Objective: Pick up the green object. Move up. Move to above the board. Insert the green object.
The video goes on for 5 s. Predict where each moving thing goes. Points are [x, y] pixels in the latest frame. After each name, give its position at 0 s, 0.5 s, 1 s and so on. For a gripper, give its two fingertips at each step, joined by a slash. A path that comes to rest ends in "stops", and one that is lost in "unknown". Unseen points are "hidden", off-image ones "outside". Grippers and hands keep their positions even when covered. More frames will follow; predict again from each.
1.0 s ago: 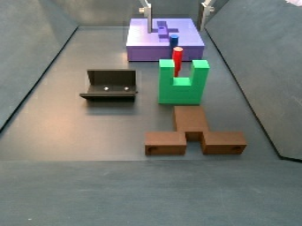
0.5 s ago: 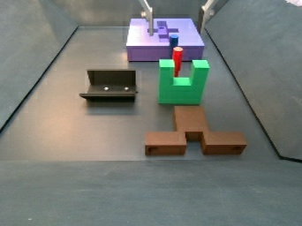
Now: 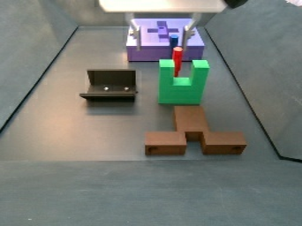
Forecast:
green U-shaped block: [183, 83] [183, 83] [181, 82] [179, 82] [177, 81] [176, 80] [177, 76] [179, 62] hidden hidden hidden
gripper: [139, 48]/[180, 48] [141, 60]/[180, 60] [142, 72]/[179, 72] [152, 73]/[168, 73] [151, 71]/[168, 71] [150, 72]/[167, 71] [149, 69]/[166, 69] [149, 41]/[168, 42] outside outside outside

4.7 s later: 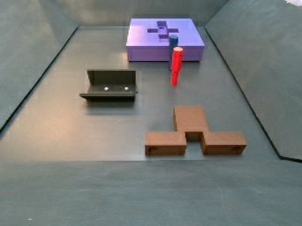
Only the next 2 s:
gripper: outside outside outside outside [146, 3]/[158, 4]

